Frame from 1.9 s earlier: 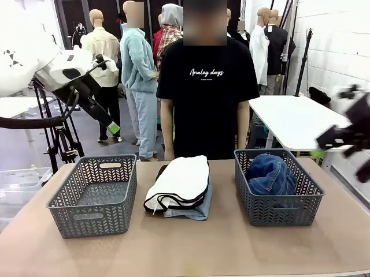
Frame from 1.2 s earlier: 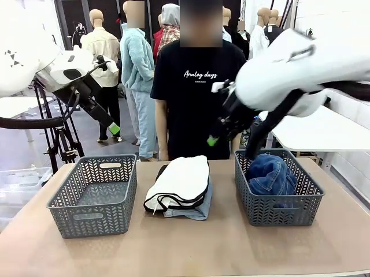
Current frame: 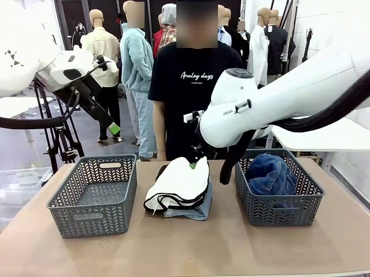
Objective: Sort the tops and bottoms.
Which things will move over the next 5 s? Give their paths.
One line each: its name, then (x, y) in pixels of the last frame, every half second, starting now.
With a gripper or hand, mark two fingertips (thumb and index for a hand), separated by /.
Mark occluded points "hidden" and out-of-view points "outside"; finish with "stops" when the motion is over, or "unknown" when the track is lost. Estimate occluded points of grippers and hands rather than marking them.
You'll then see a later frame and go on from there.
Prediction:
white top with black trim: (179, 184) (179, 184) (179, 184) (179, 185) (180, 183) (187, 168) (197, 136) (201, 127) stops
hand on the left: (165, 165)/(162, 172) (166, 165)/(163, 172) (166, 165)/(164, 172) (166, 165)/(163, 172) (166, 165)/(163, 172) (168, 165)/(165, 172) (172, 165)/(169, 172) (175, 164)/(172, 171) (179, 163)/(176, 170) (180, 163)/(177, 170) (183, 163)/(180, 170)
hand on the right: outside (231, 163)/(233, 170) (232, 163)/(234, 170) (231, 163)/(233, 170) (231, 163)/(233, 170) (233, 163)/(235, 170) (236, 163)/(238, 170) (239, 163)/(242, 170) (242, 162)/(245, 169) (253, 151)/(258, 157) (271, 110)/(279, 116)
robot's right gripper: (211, 158)/(192, 166) (198, 168)/(179, 176) (189, 173)/(172, 181) (189, 181)/(178, 186) (185, 184)/(183, 184) (195, 155)/(194, 155) (204, 116)/(203, 116) (205, 113)/(205, 114) stops

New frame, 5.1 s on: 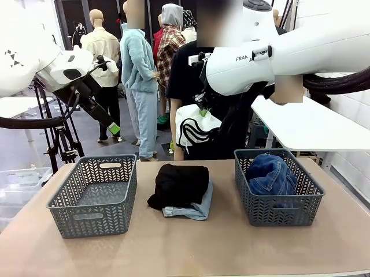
white top with black trim: (200, 127) (200, 127) (200, 127) (224, 114) (271, 145) (279, 157) (277, 166) (272, 170) stops
hand on the right: (275, 100)/(284, 106) (277, 104)/(283, 121) (274, 104)/(282, 121) (273, 100)/(279, 118) outside (257, 138)/(262, 144) (245, 159)/(248, 166) (245, 159)/(247, 166) outside outside outside
robot's right gripper: (205, 113)/(204, 113) (205, 113)/(204, 113) (205, 113)/(204, 113) (233, 102)/(232, 102) (279, 130)/(278, 131) (293, 150)/(292, 150) (291, 155)/(290, 155) (272, 175)/(271, 175) (272, 187)/(271, 187) (278, 184)/(273, 184) (289, 168)/(270, 168)

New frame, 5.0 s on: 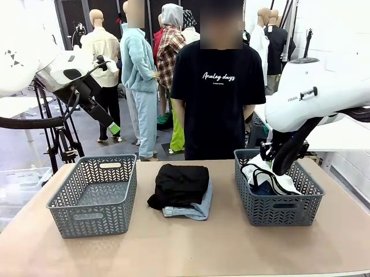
robot's left gripper: (116, 130)/(103, 119) (116, 130)/(103, 119) (116, 130)/(103, 119) (116, 130)/(103, 119) (116, 130)/(103, 119) (116, 130)/(103, 119) (116, 130)/(103, 119) (123, 126)/(110, 115) (168, 138)/(152, 122) (179, 176)/(163, 156) (178, 174)/(161, 154)
robot's right gripper: (289, 168)/(270, 168) (295, 167)/(268, 168) (295, 166)/(268, 167) (295, 166)/(268, 167) (310, 156)/(281, 157) (363, 126)/(331, 120) (358, 136)/(333, 128) stops

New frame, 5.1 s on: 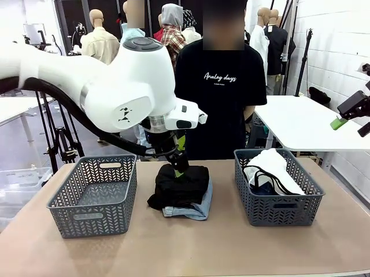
black garment: (180, 186) (180, 186) (180, 186) (180, 186) (180, 186) (180, 186) (180, 186) (179, 184) (177, 181) (176, 172) (175, 153)
robot's left gripper: (178, 174)/(161, 155) (181, 180)/(158, 168) (201, 179)/(177, 173) (204, 179)/(179, 173) (200, 180)/(177, 178) (201, 182)/(179, 183) (197, 184)/(183, 184) (189, 186)/(186, 186) (187, 180)/(185, 180) (179, 145)/(177, 145) (179, 147)/(177, 147)

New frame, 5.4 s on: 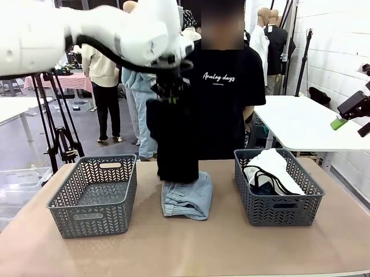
black garment: (175, 138) (176, 125) (175, 128) (175, 127) (175, 127) (175, 127) (175, 127) (175, 127) (175, 127) (181, 126) (213, 116)
hand on the right: outside outside outside (251, 158)/(254, 165) (261, 154)/(265, 161) (278, 128)/(282, 139) (283, 83)/(286, 99) (276, 91)/(280, 109) (275, 95)/(280, 114) (275, 98)/(279, 117) (281, 102)/(285, 120)
robot's left gripper: (174, 105)/(172, 105) (174, 90)/(172, 90) (173, 91)/(171, 91) (173, 91)/(171, 91) (173, 91)/(171, 91) (173, 91)/(171, 91) (173, 91)/(171, 91) (173, 91)/(171, 91) (173, 91)/(171, 91) (174, 92)/(172, 92) (218, 68)/(216, 69)
robot's right gripper: (359, 135)/(334, 128) (359, 135)/(334, 128) (359, 135)/(334, 128) (359, 135)/(334, 128) (359, 135)/(334, 128) (359, 135)/(334, 128) (359, 135)/(334, 128) (359, 135)/(334, 128) (360, 135)/(334, 128) outside/(353, 116) outside/(350, 118)

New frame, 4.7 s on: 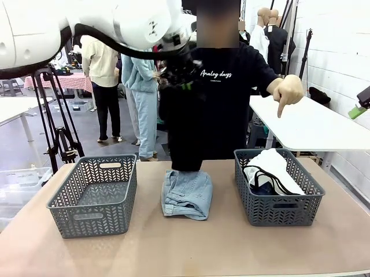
black garment: (185, 125) (232, 110) (258, 116) (280, 126) (290, 135) (284, 142) (277, 149) (273, 158) (273, 170) (274, 176) (275, 179)
hand on the right: (275, 99)/(279, 118) (285, 105)/(289, 122) (272, 123)/(276, 137) (254, 144)/(256, 154) (242, 157)/(245, 164) outside outside outside outside outside outside
robot's left gripper: (185, 90)/(183, 90) (226, 61)/(224, 61) (227, 65)/(225, 65) (277, 60)/(275, 62) (296, 103)/(294, 104) (259, 113)/(257, 114) (258, 114)/(255, 114) (272, 144)/(269, 144) (275, 175)/(273, 175) (276, 171)/(274, 172) (287, 192)/(285, 192)

